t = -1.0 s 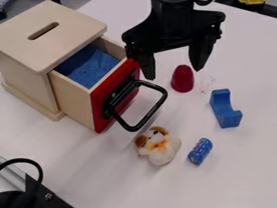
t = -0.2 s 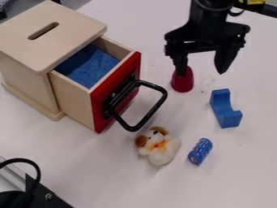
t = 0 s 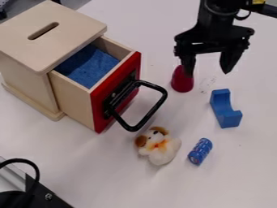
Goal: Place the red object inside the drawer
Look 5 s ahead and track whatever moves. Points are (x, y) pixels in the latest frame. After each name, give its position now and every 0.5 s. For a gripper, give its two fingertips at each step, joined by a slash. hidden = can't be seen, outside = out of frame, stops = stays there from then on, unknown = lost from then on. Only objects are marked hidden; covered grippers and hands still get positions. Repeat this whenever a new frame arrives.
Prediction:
red dome-shaped cup: (183, 79) (183, 79) (184, 78) (189, 78) (189, 69) (185, 46) (157, 15) (124, 21) (105, 50) (98, 61) (97, 70)
black robot gripper: (189, 76)/(226, 73) (187, 70)/(219, 67) (181, 73)/(209, 70) (180, 82)/(205, 81) (180, 74)/(204, 72) (175, 52)/(202, 49) (146, 23)/(175, 16) (111, 31)/(142, 21) (93, 60)/(124, 51) (87, 71)/(115, 61) (85, 77)/(112, 68)

